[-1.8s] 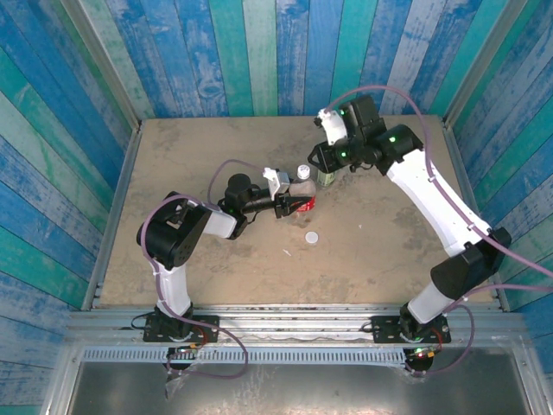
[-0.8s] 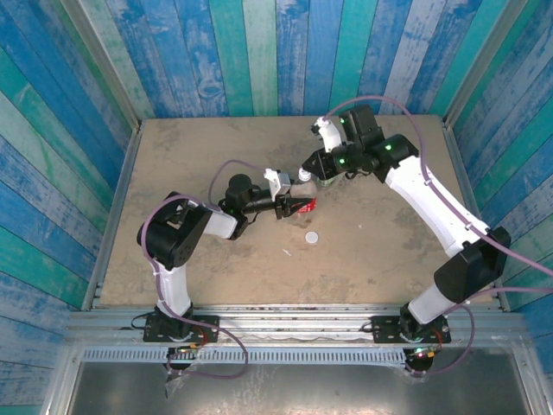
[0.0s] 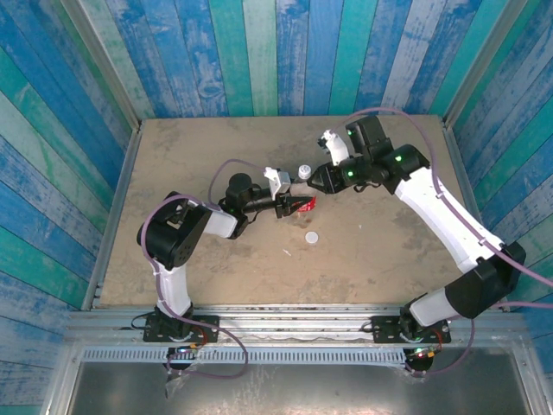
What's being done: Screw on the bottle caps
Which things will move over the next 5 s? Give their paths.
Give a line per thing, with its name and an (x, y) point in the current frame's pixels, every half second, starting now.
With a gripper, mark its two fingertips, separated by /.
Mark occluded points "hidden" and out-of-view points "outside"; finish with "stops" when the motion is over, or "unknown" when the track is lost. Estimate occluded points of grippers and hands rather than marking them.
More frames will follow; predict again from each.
clear bottle with red label: (303, 198) (303, 198) (303, 198) (302, 197) (300, 196) (298, 195) (297, 194) (294, 194) (289, 197) (286, 206) (287, 208)
small white bottle cap: (304, 171) (304, 172) (304, 171) (301, 170) (298, 169) (295, 168) (294, 166) (295, 167) hidden (302, 201) (302, 201)
robot's left gripper: (307, 186)/(311, 199) (307, 186)/(311, 200) (307, 187)/(311, 200) (306, 184)/(311, 197) (298, 185)/(305, 198) (298, 183)/(305, 194) (297, 182)/(304, 193) (295, 180)/(303, 192) (292, 187)/(298, 202) (292, 198)/(295, 215) (293, 201)/(295, 218)
robot's right gripper: (308, 183)/(316, 179) (304, 165)/(310, 163) (305, 170)/(309, 169) (311, 186)/(320, 182) (303, 171)/(316, 162) (295, 164)/(299, 162) (296, 171)/(300, 168) (301, 183)/(312, 171) (311, 213)/(312, 187) (307, 209)/(305, 188) (305, 209)/(303, 192)

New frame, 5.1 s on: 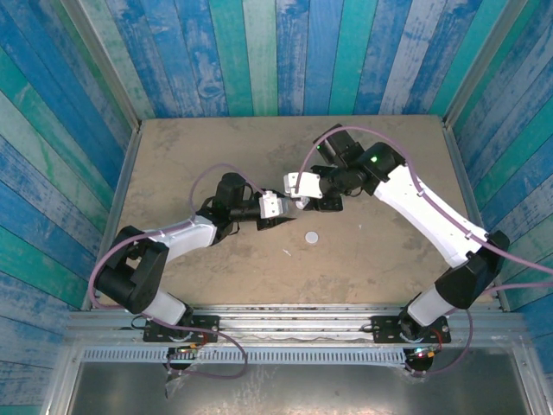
clear bottle with red label: (287, 208) (287, 207) (283, 202) (283, 201) (289, 204) (295, 207) (296, 209) (292, 193) (285, 180) (288, 190) (301, 214)
small white bottle cap: (302, 201) (303, 200) (301, 194) (300, 191) (301, 190) (303, 191) (303, 192) (300, 175) (296, 161) hidden (305, 197)
robot's left gripper: (293, 201)/(295, 218) (293, 201)/(295, 217) (288, 187)/(293, 202) (287, 188)/(293, 204) (292, 195)/(297, 211) (303, 195)/(304, 213) (304, 198)/(304, 216) (297, 183)/(302, 199) (284, 165)/(295, 178) (289, 180)/(299, 195) (309, 201)/(309, 219)
robot's right gripper: (305, 209)/(303, 194) (304, 208)/(303, 198) (300, 194)/(306, 188) (291, 198)/(308, 188) (300, 204)/(304, 180) (298, 203)/(296, 183) (297, 199)/(295, 188) (293, 182)/(295, 172) (286, 158)/(295, 154) (284, 170)/(297, 155) (300, 208)/(300, 189)

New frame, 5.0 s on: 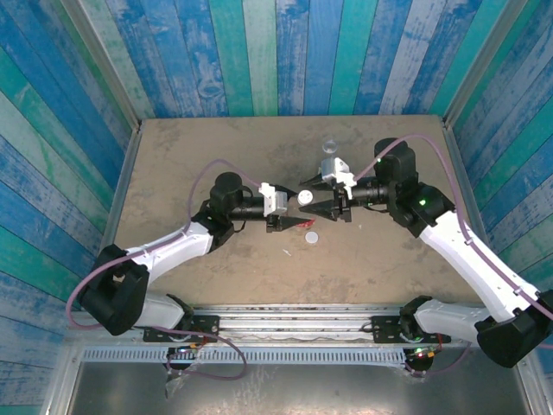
clear bottle with red label: (301, 214) (301, 220) (295, 195) (285, 185) (297, 208) (300, 220) (299, 208) (299, 196) (300, 185) (362, 161) (371, 153)
small white bottle cap: (305, 197) (305, 202) (301, 176) (294, 167) (298, 191) (298, 203) (299, 189) (304, 176) (309, 165) hidden hidden
robot's left gripper: (309, 200)/(309, 219) (310, 208)/(308, 227) (296, 178)/(305, 194) (281, 167)/(294, 179) (302, 196)/(305, 213) (307, 213)/(303, 230) (306, 201)/(306, 219) (294, 178)/(303, 192) (292, 172)/(308, 197) (284, 175)/(301, 201) (283, 173)/(301, 199)
robot's right gripper: (300, 208)/(300, 189) (299, 209)/(299, 198) (292, 177)/(297, 169) (283, 164)/(292, 159) (295, 189)/(302, 167) (295, 214)/(293, 199) (294, 199)/(295, 189) (296, 171)/(303, 165) (303, 166)/(310, 161) (367, 140)/(377, 139) (375, 123)/(384, 122)

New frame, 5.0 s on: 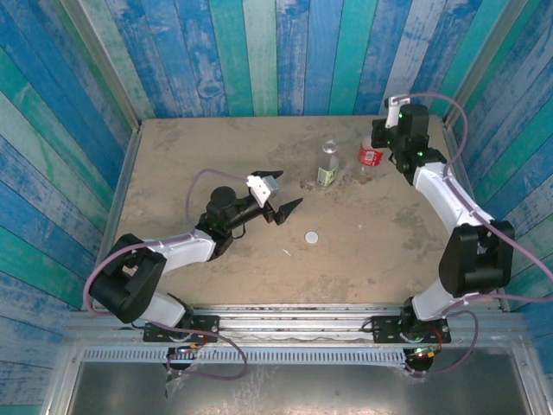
clear bottle with green label: (327, 164) (327, 164) (327, 164) (326, 165) (318, 175) (309, 185) (301, 196) (293, 207) stops
robot's left gripper: (283, 173)/(301, 199) (285, 171)/(303, 195) (307, 156)/(328, 174) (316, 148)/(339, 163) (322, 150)/(337, 159) (314, 162)/(328, 173) (294, 192)/(306, 205) (289, 193)/(302, 205) (287, 191)/(299, 203) (287, 191)/(300, 203) (292, 192)/(303, 205)
robot's right gripper: (375, 122)/(384, 122) (367, 122)/(392, 119) (379, 119)/(412, 115) (383, 131)/(417, 127) (381, 137)/(412, 135) (361, 155)/(389, 150) (323, 192)/(349, 181) (306, 235)/(324, 224) (305, 241)/(319, 233) (307, 240)/(317, 234) (310, 233)/(320, 229)

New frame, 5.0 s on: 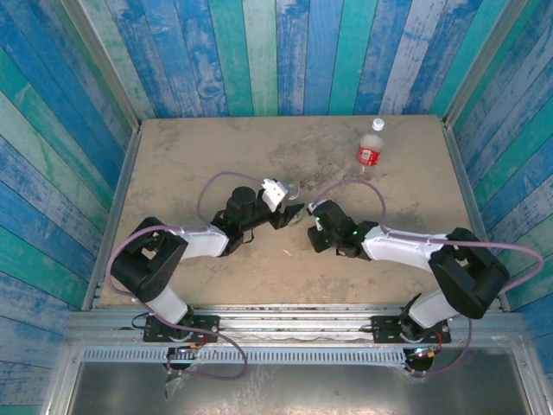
clear bottle with green label: (294, 205) (306, 218) stops
wide white bottle cap: hidden (334, 214) (335, 203) (325, 189) (311, 190) (305, 196) (302, 202) stops
robot's left gripper: (291, 191)/(303, 205) (310, 203)/(316, 220) (310, 207)/(317, 229) (310, 204)/(317, 223) stops
robot's right gripper: (310, 234)/(320, 229) (331, 218)/(341, 214) (332, 206)/(343, 202) (321, 193)/(332, 188) (308, 196)/(318, 190) (301, 196)/(310, 190) (298, 201)/(307, 194) (298, 205)/(309, 197) (297, 207)/(312, 196) (298, 197)/(313, 186) (302, 201)/(314, 194)

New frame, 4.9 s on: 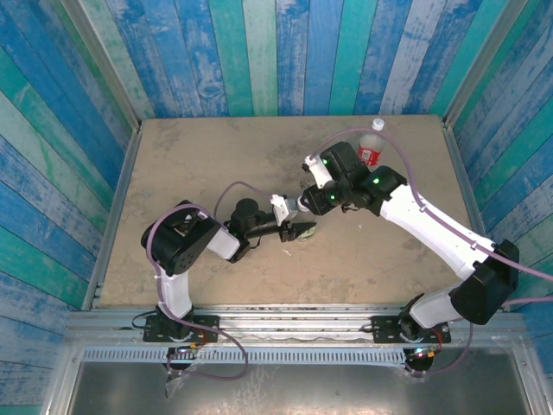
clear bottle with green label: (304, 220) (304, 220) (305, 219) (305, 219) (306, 219) (307, 219) (307, 219) (308, 220) (308, 230) (308, 237) (308, 237)
wide white bottle cap: (304, 203) (304, 202) (305, 202) (306, 202) (307, 202) (308, 201) (308, 202) (310, 202) (313, 212) (315, 219) (315, 219)
robot's left gripper: (309, 207)/(315, 223) (309, 207)/(315, 223) (309, 206)/(315, 223) (310, 206)/(316, 222) (310, 206)/(316, 222) (311, 206)/(317, 222) (311, 206)/(317, 222) (314, 208)/(319, 224) (317, 221)/(318, 238) (319, 227)/(318, 245) (319, 228)/(317, 245)
robot's right gripper: (302, 201)/(315, 194) (301, 200)/(310, 194) (308, 199)/(312, 197) (312, 203)/(321, 200) (309, 198)/(313, 197) (314, 208)/(320, 205) (310, 196)/(313, 195) (311, 217)/(321, 209) (316, 229)/(321, 201) (312, 229)/(313, 211) (311, 229)/(313, 211)

